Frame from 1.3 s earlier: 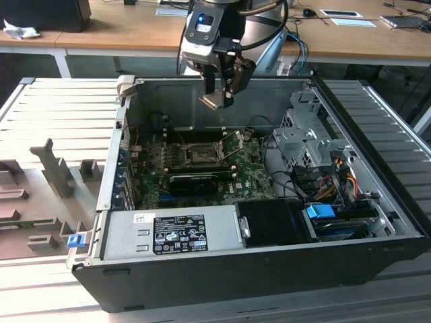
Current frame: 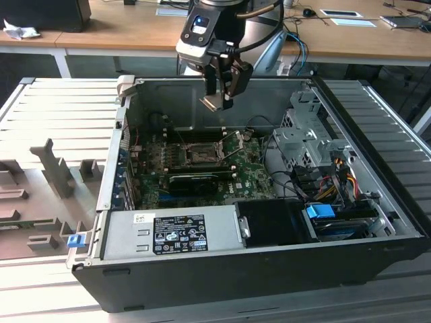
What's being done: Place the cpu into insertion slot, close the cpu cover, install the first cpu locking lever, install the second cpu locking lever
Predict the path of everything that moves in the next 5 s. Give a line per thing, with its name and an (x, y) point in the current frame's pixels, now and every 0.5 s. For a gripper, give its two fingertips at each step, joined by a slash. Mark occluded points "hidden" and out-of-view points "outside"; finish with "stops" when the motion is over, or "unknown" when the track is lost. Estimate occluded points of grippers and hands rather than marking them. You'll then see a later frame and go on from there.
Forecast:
silver CPU chip: (216, 101) (216, 101) (216, 102) (217, 102) (217, 103) (217, 103) (217, 104) (218, 104) (218, 106) (218, 110) (218, 114)
gripper: (233, 114)/(219, 101) (232, 114)/(219, 102) (232, 115)/(220, 102) (232, 116)/(220, 102) (232, 116)/(221, 103) (231, 117)/(222, 103) (231, 118)/(223, 104) (230, 119)/(224, 104) (230, 120)/(225, 105) (229, 123)/(225, 109) (228, 128)/(225, 113)

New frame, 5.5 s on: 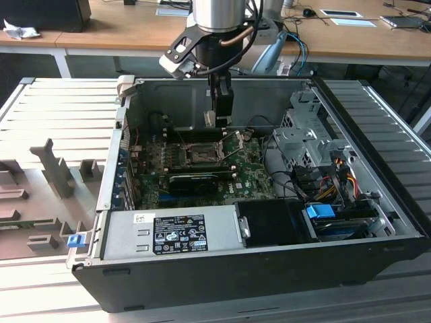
silver CPU chip: (218, 118) (217, 121) (217, 123) (217, 125) (216, 128) (216, 130) (216, 134) (215, 137) (214, 140) (213, 143) (210, 144)
gripper: (228, 133)/(224, 118) (227, 136)/(224, 121) (227, 138)/(224, 123) (227, 140)/(224, 125) (226, 142)/(223, 128) (226, 144)/(223, 129) (225, 148)/(222, 134) (225, 151)/(222, 136) (224, 155)/(221, 140) (222, 157)/(220, 143) (219, 159)/(216, 144)

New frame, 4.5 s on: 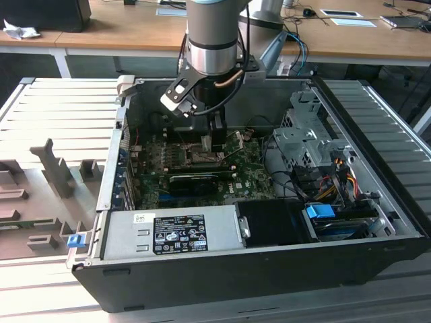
silver CPU chip: (213, 143) (210, 144) (208, 145) (208, 146) (208, 147) stops
gripper: (222, 157)/(220, 143) (219, 159)/(216, 144) (217, 159)/(214, 145) (215, 161)/(213, 146) stops

